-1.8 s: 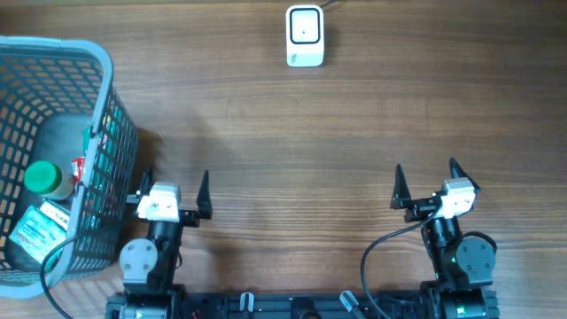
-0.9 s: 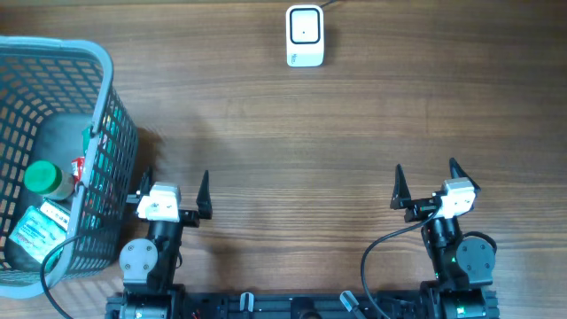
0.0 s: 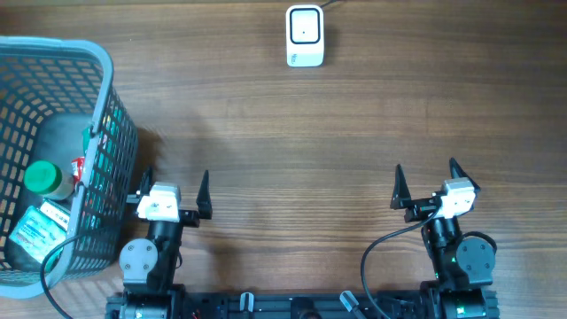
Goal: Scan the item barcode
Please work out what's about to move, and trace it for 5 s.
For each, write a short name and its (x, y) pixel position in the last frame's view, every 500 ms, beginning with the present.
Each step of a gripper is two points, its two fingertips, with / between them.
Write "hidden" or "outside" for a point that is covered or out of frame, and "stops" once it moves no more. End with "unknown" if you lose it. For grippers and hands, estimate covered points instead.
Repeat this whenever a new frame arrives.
robot's left gripper: (154, 167)/(203, 171) (154, 167)/(203, 171) (154, 167)/(203, 171) (154, 167)/(203, 171) (154, 167)/(203, 171) (154, 167)/(203, 171) (178, 162)/(224, 180) (173, 151)/(219, 164) (166, 141)/(215, 152) (40, 128)/(83, 80) (11, 201)/(8, 146)

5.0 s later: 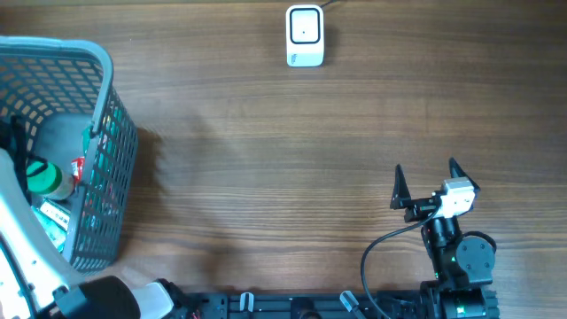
small jar with green lid: (49, 180) (49, 180) (49, 180) (50, 180) hidden hidden hidden hidden hidden (321, 151) (321, 151)
robot's left gripper: (11, 201)/(8, 146) (44, 198)/(45, 153) (55, 201)/(58, 161) (56, 204)/(60, 181) (27, 166)/(32, 137) (136, 96)/(157, 68) (276, 136)/(303, 127) (307, 151)/(333, 152) (310, 144)/(328, 162) (312, 129)/(345, 156) (171, 62)/(233, 53)

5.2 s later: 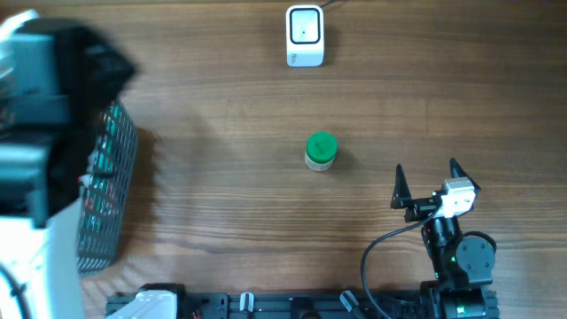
green 3M gloves packet: (100, 159) (100, 159) (100, 159) (100, 159) (100, 159) (97, 158) (94, 156) (86, 155) (58, 146) (39, 112) (82, 92)
red stick sachet: hidden (78, 176) (78, 176) (78, 176) (77, 177) (72, 178) (68, 179) (64, 180) (64, 180) hidden (64, 180)
robot's left gripper: (56, 102)/(99, 52) outside (34, 214)/(27, 163) (64, 227)/(69, 179) (82, 240)/(88, 192) (90, 245)/(96, 197) (102, 241)/(106, 196) (105, 207)/(105, 207) (55, 157)/(55, 156) (49, 132)/(49, 132) (105, 123)/(105, 123)

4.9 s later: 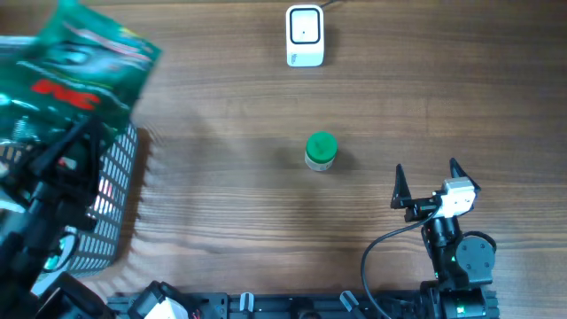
green 3M gloves packet: (75, 80) (111, 140) (148, 185) (187, 168) (227, 152) (284, 129) (299, 118) (292, 99) (282, 116) (274, 135) (272, 138)
robot's left gripper: (91, 117)/(91, 117) (143, 167)/(143, 167) (140, 185)/(140, 185) (127, 155)/(127, 155) (226, 136)/(226, 136) (305, 114)/(305, 114) (318, 99)/(318, 99) (303, 87)/(303, 87) (278, 125)/(278, 125) (251, 153)/(256, 150) (246, 159)/(285, 136)

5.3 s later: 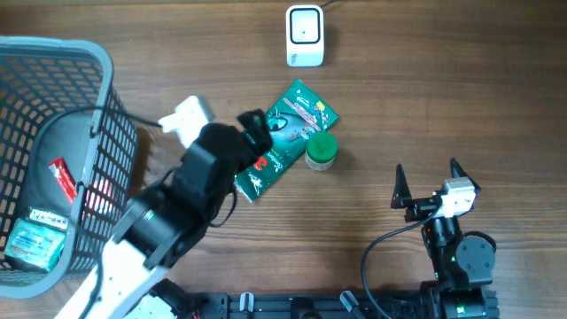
small red and white pack: (99, 195) (99, 195) hidden (99, 195) (99, 195) (91, 187) (71, 169) (51, 150) (123, 96) (231, 127) (285, 156)
robot's left gripper: (220, 140)/(259, 115) (113, 110)/(150, 69) outside/(10, 65) (41, 162)/(32, 111) (87, 180)/(86, 143) (97, 190)/(98, 159) (104, 190)/(104, 183) (65, 150)/(65, 150) (118, 79)/(118, 79) (271, 125)/(271, 125) (283, 158)/(284, 157)

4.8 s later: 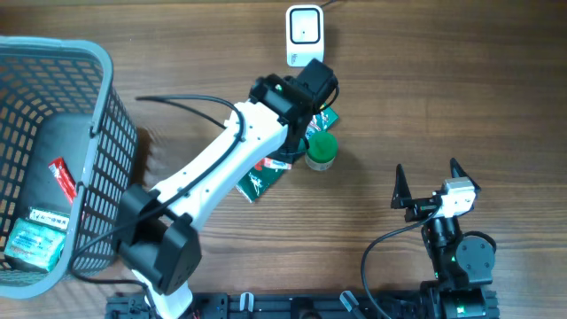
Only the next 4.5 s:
small red and white pack: (280, 155) (291, 157) stops
red stick sachet: (64, 180) (64, 180) hidden (64, 180) (64, 180) (67, 180) (75, 181) (83, 183) (70, 166) (62, 156)
robot's left gripper: (281, 142)/(281, 142) (275, 167)/(280, 141) (140, 86)/(144, 39) (19, 171)/(3, 119) (34, 183)/(46, 138) (54, 200)/(76, 161) (71, 209)/(91, 172) (80, 181)/(80, 181) (85, 185)/(85, 185) (35, 107)/(35, 107)

